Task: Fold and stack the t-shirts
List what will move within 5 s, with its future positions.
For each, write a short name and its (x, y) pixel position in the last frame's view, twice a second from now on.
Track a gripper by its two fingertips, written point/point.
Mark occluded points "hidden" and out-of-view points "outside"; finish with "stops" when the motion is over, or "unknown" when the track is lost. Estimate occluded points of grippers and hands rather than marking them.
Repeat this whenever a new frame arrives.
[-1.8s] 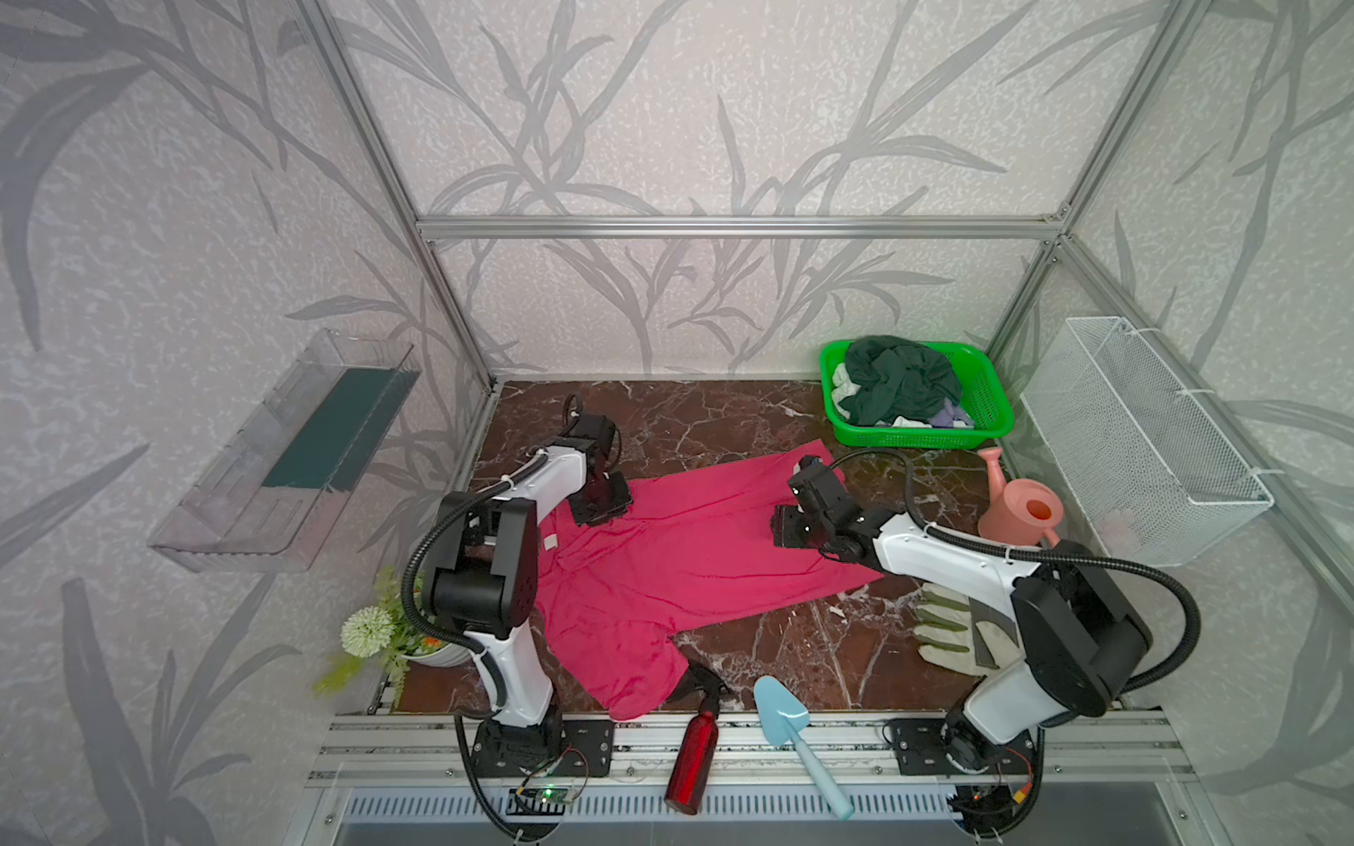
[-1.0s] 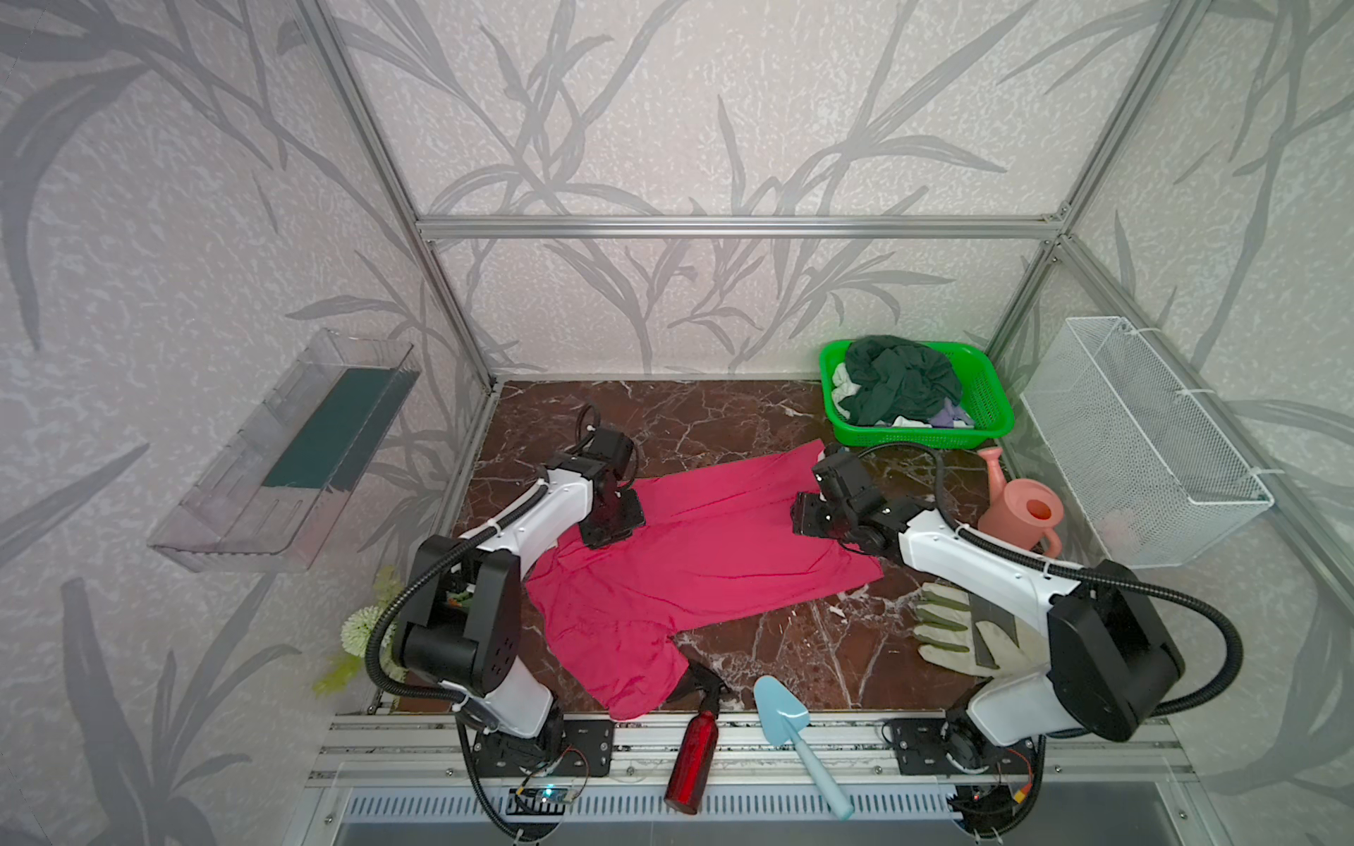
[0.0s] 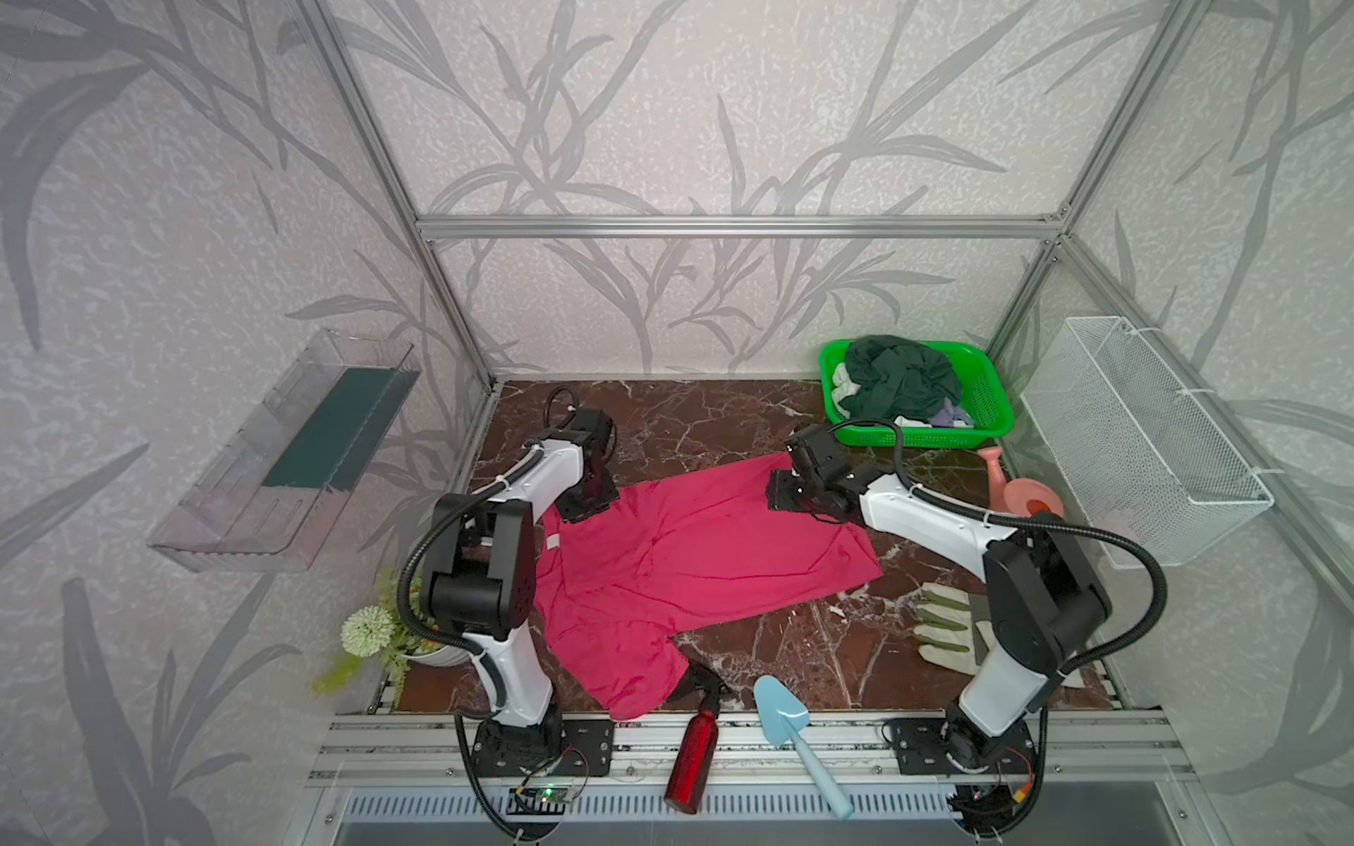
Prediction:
pink t-shirt: (685, 563) (682, 554) (674, 527) (673, 520) (673, 515) (674, 508) stops
robot's left gripper: (587, 516)/(595, 512) (573, 506)/(580, 501) (577, 457)/(583, 452) (577, 466)/(587, 459) (586, 530)/(599, 523) (578, 595)/(591, 586) (572, 637)/(586, 627) (582, 649)/(588, 646) stops
robot's right gripper: (768, 491)/(796, 494) (766, 484)/(792, 487) (761, 459)/(785, 462) (757, 485)/(783, 487) (762, 479)/(786, 483) (778, 475)/(803, 477) (818, 518)/(846, 523) (832, 526)/(856, 531) (833, 526)/(848, 528) stops

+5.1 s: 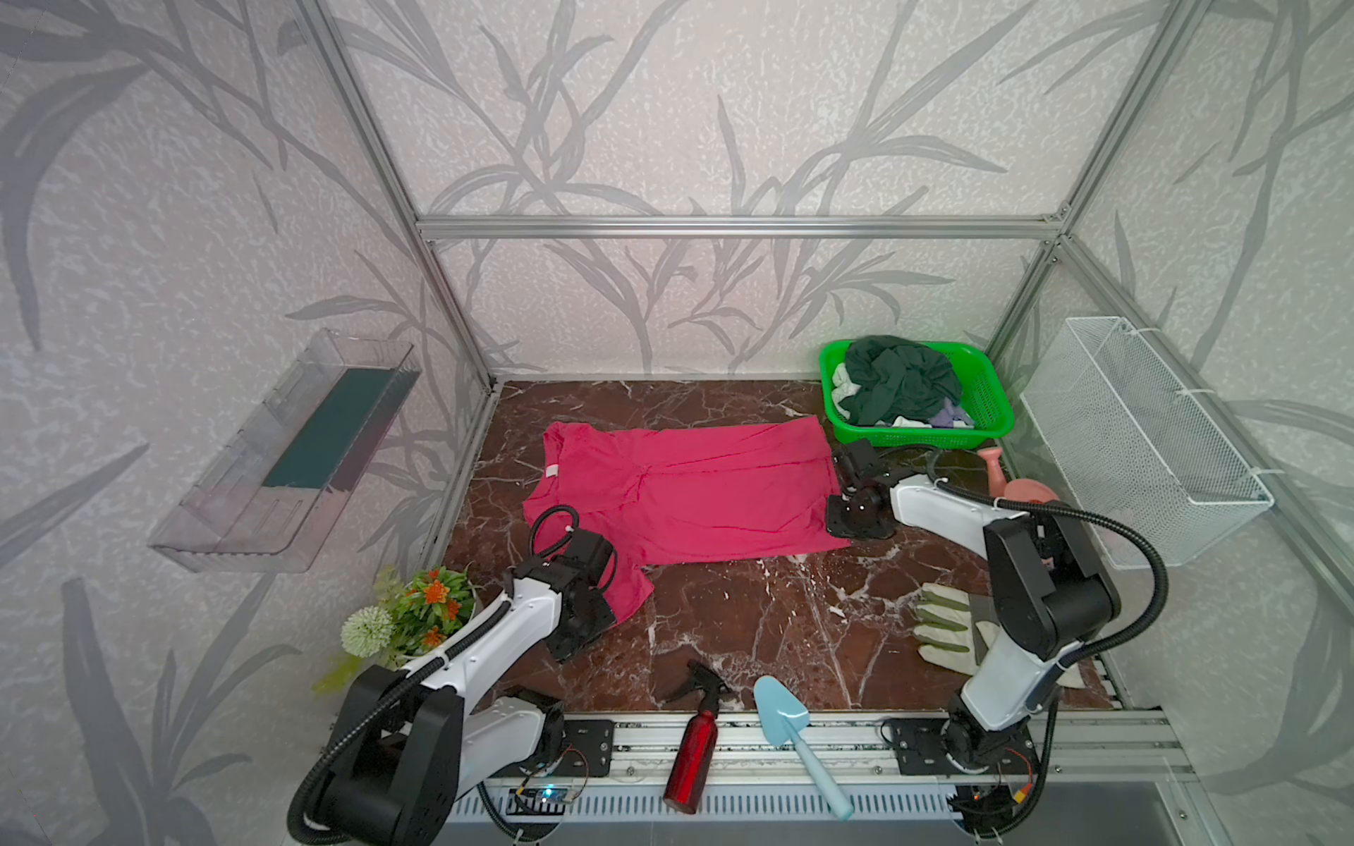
robot's left gripper: (589, 642)/(590, 641) (589, 642)/(590, 641) (590, 642)/(590, 641) (590, 641)/(590, 641) (585, 633)/(586, 633) (585, 638)/(594, 631) (580, 649)/(597, 637) (588, 634)/(588, 633) (579, 601)/(579, 601) (566, 555)/(566, 555) (567, 510)/(567, 509)
robot's right gripper: (836, 528)/(845, 529) (836, 531)/(844, 532) (840, 534)/(841, 534) (850, 539)/(851, 539) (857, 559)/(858, 560) (860, 555)/(861, 555) (859, 558)/(860, 558) (858, 557)/(859, 557) (864, 563)/(866, 563) (863, 533)/(864, 533) (861, 507)/(862, 508)

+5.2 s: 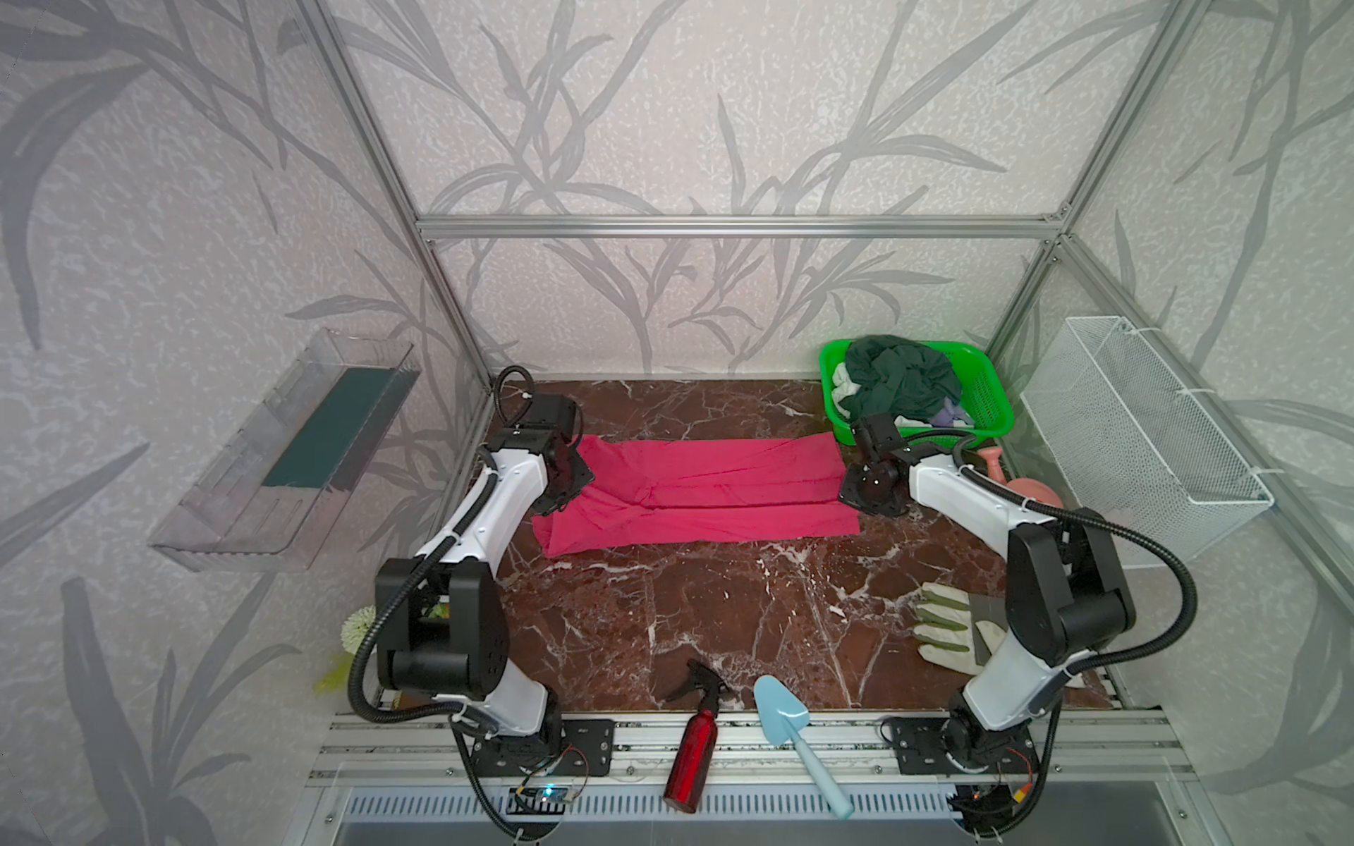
robot's left gripper: (565, 493)/(565, 493) (567, 482)/(567, 481) (569, 474)/(569, 474) (567, 483)/(577, 475) (603, 509)/(615, 503) (617, 508)/(617, 507) (622, 462)/(622, 462) (632, 450)/(632, 449) (614, 466)/(622, 463) (604, 472)/(616, 468) (603, 472)/(617, 468)
robot's right gripper: (857, 502)/(858, 502) (854, 489)/(855, 489) (850, 487)/(851, 487) (839, 489)/(861, 494) (829, 518)/(849, 523) (831, 521)/(851, 526) (834, 526)/(855, 531) stops

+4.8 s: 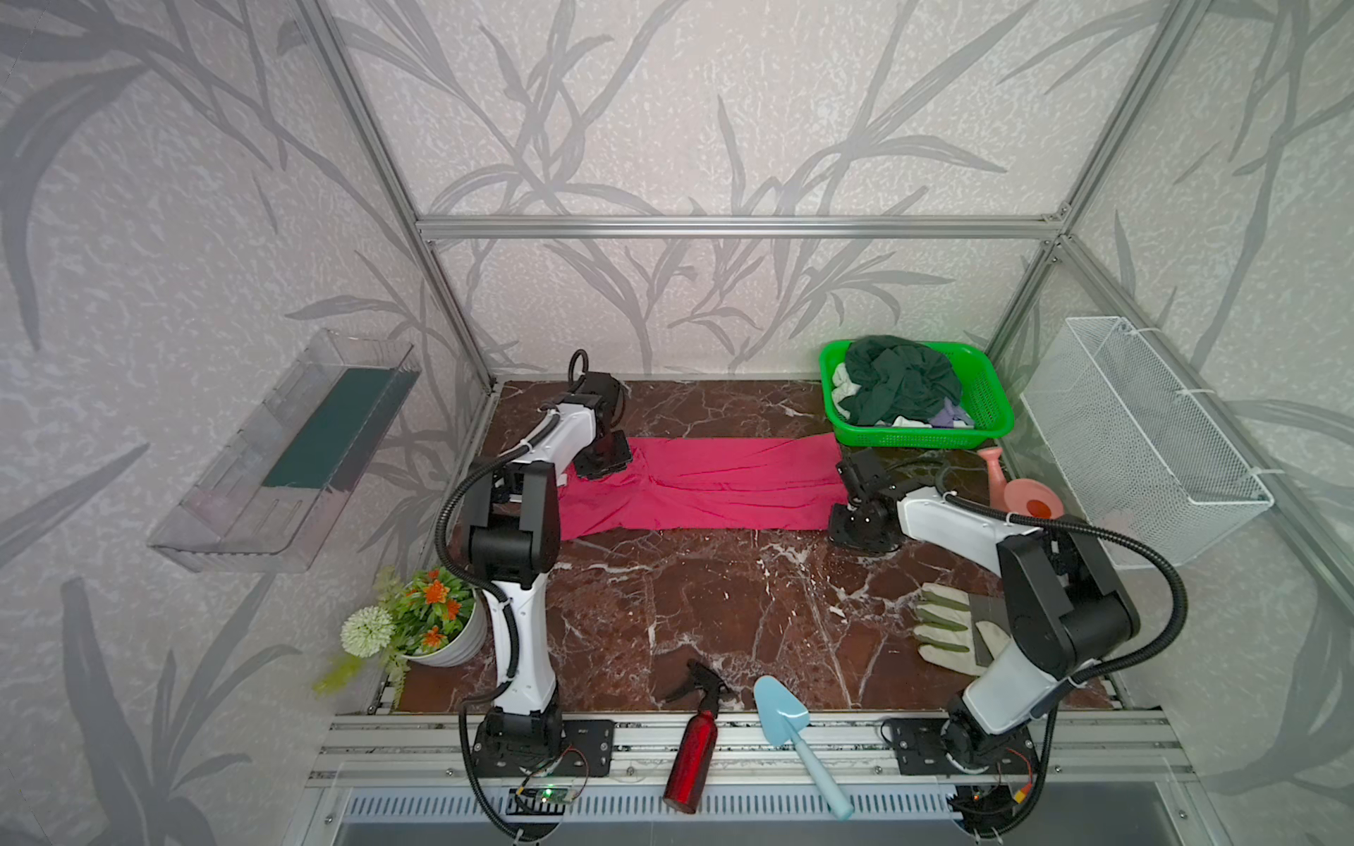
robot's left gripper: (604, 474)/(617, 470) (599, 476)/(614, 471) (604, 473)/(618, 470) (613, 478)/(616, 477) (618, 462)/(618, 462) (624, 442)/(629, 443) (599, 471)/(608, 469) (583, 510)/(591, 505) (558, 499)/(566, 494) (550, 523)/(563, 516) (552, 529)/(567, 521)
robot's right gripper: (833, 537)/(853, 541) (833, 537)/(853, 541) (832, 537)/(852, 541) (832, 537)/(852, 541) (832, 537)/(852, 541) (832, 537)/(852, 541) (821, 498)/(841, 503) (810, 506)/(829, 510) (831, 510)/(850, 515) stops

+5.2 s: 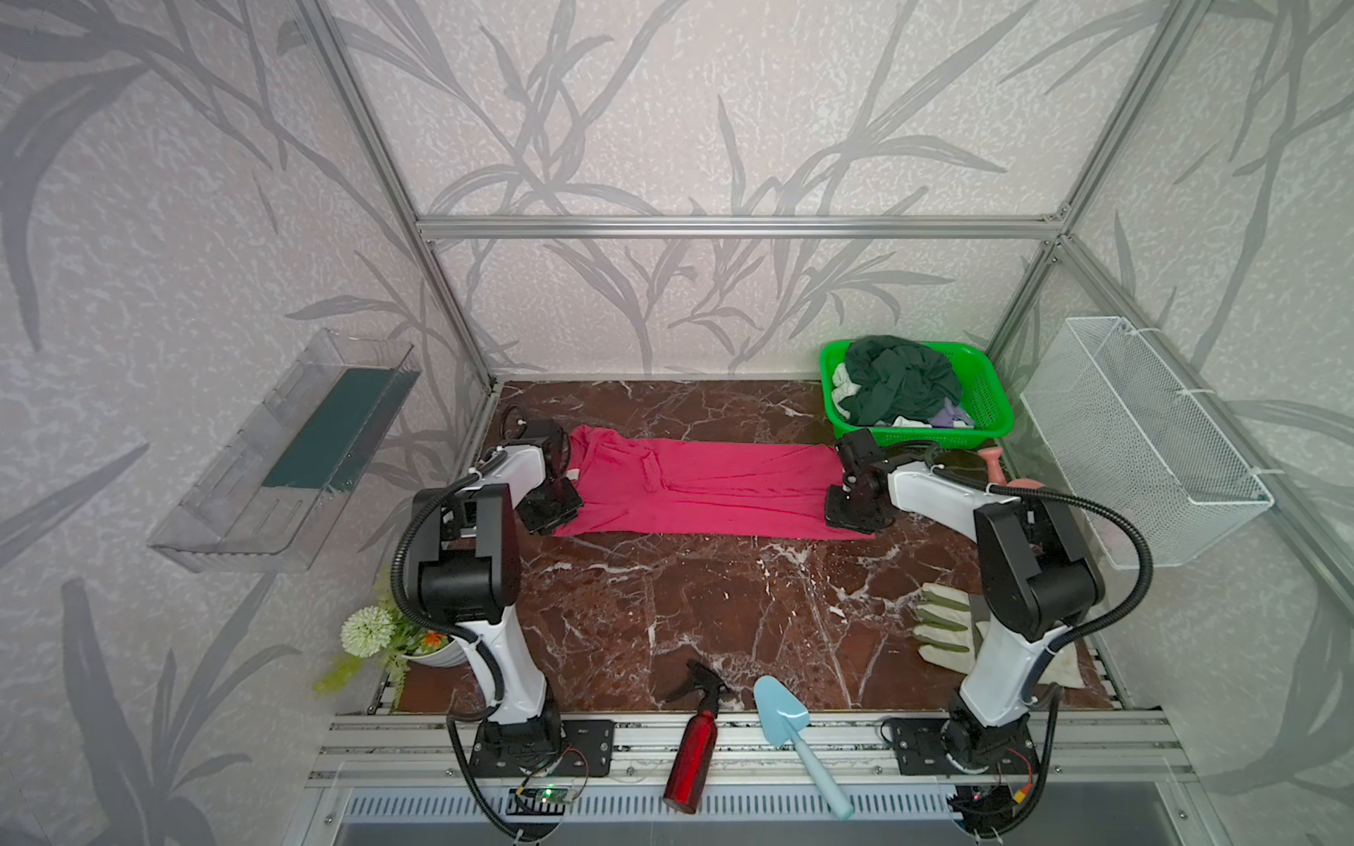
pink t-shirt: (700, 486) (701, 490) (699, 489) (693, 492) (692, 495) (692, 495) (688, 496) (674, 502) (656, 510) stops
robot's left gripper: (551, 531)/(563, 523) (547, 524)/(547, 524) (550, 486)/(551, 486) (527, 497)/(530, 496) (545, 493)/(554, 486) (593, 482)/(603, 476) (610, 430)/(619, 424) (635, 405)/(645, 397) (632, 384)/(644, 376) (604, 559)/(621, 550) (598, 626)/(616, 614)
robot's right gripper: (828, 520)/(847, 525) (829, 524)/(848, 528) (822, 535)/(841, 540) (794, 563)/(814, 568) (800, 521)/(820, 524) (791, 522)/(810, 522) (750, 551)/(768, 551) (656, 599)/(673, 596) (697, 556)/(716, 556) (727, 590)/(750, 590) (710, 605)/(731, 604)

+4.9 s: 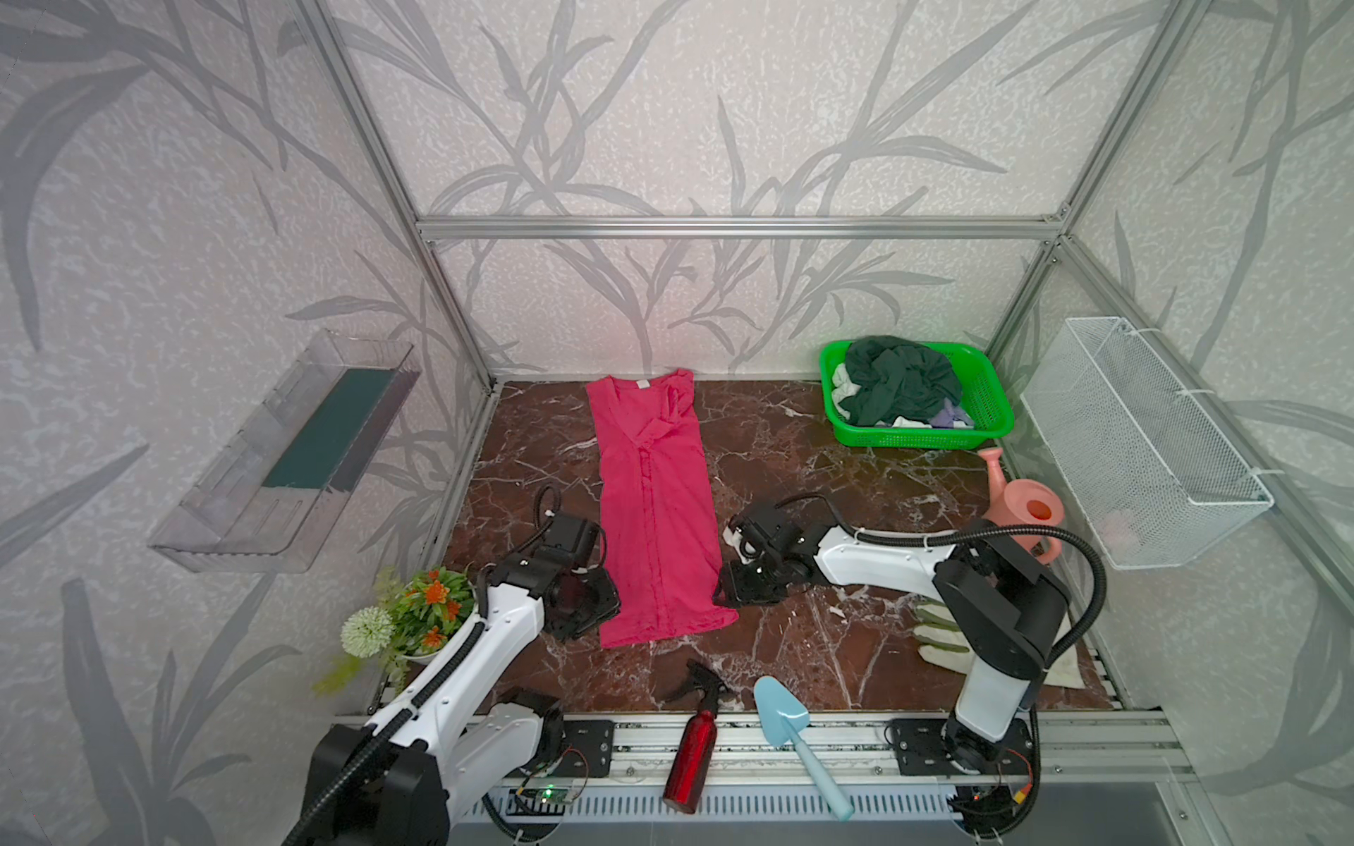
pink t-shirt: (656, 510) (656, 510) (657, 510) (662, 510) (662, 508) (663, 500) (664, 493) (660, 480) (660, 476) stops
robot's left gripper: (599, 620)/(616, 609) (594, 631)/(612, 619) (596, 630)/(615, 617) (607, 646)/(627, 635) (625, 638)/(626, 637) (622, 642)/(622, 642) (610, 597)/(611, 597) (600, 539)/(600, 539) (600, 513)/(600, 512) (601, 497)/(602, 497) (599, 484)/(599, 484)
robot's right gripper: (714, 603)/(736, 603) (705, 618)/(720, 616) (724, 618)/(725, 617) (730, 613)/(733, 613) (731, 614)/(733, 614) (743, 633)/(745, 633) (734, 561)/(736, 561) (724, 518)/(725, 518) (714, 495)/(715, 495) (708, 478)/(710, 478) (701, 464)/(703, 464)

